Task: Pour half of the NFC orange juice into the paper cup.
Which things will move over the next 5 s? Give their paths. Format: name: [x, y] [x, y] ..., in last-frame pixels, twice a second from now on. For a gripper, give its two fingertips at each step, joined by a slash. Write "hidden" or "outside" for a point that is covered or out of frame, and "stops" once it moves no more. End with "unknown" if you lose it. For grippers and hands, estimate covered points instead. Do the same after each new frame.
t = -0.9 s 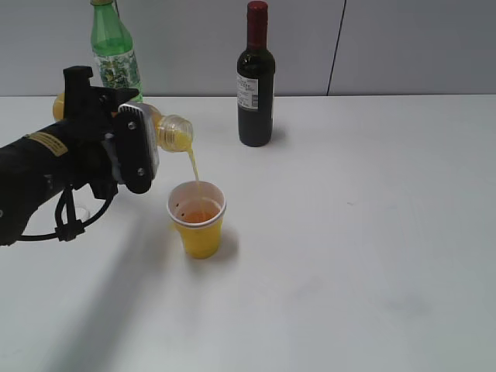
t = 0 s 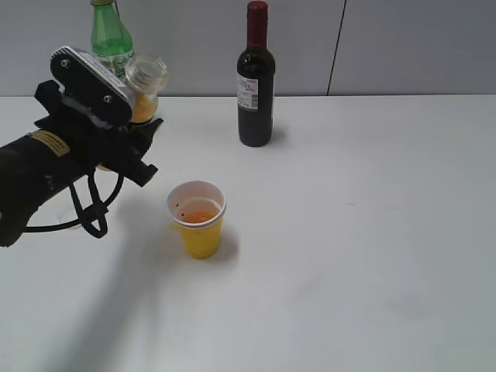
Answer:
NFC orange juice bottle: [129, 115] [107, 102] [120, 97] [150, 101] [156, 114] [156, 117] [155, 121] stops
robot's left gripper: [124, 96]/[154, 121] [107, 93]/[141, 105] [121, 81]/[150, 89] [152, 93]/[177, 100] [156, 108]/[181, 115] [153, 100]/[187, 111] [135, 105]/[172, 117] [87, 112]/[128, 124] outside/[19, 126] outside outside

